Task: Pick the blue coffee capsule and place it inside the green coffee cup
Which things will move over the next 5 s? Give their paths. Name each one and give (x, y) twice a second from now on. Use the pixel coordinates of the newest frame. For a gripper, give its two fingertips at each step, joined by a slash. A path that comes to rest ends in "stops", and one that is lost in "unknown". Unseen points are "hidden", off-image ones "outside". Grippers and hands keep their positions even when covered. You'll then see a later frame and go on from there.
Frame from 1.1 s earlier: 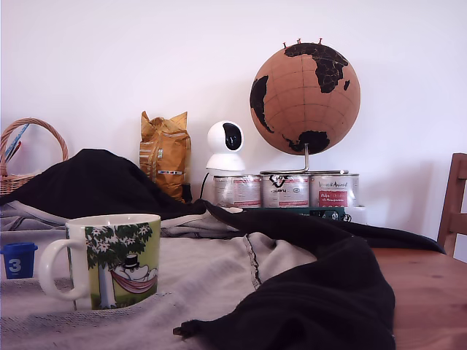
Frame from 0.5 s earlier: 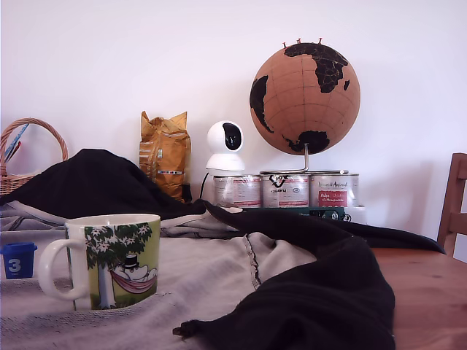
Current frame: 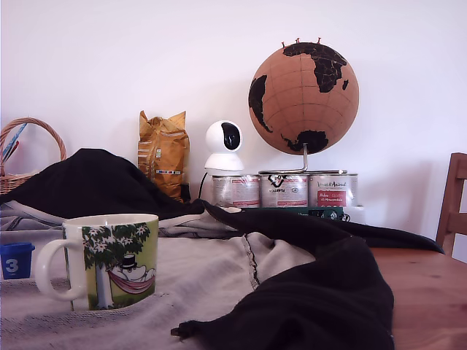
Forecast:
blue coffee capsule: (18, 260) (18, 260) (18, 260) (18, 260) (33, 229) (51, 196) (88, 169) hidden hidden hidden hidden
gripper: outside outside outside outside/(29, 252) (21, 271)/(46, 269) (61, 231)/(72, 226) (107, 159)/(114, 149) (128, 183)/(135, 171) (124, 192)/(140, 163) (107, 107)/(123, 87) (26, 14)/(31, 12)

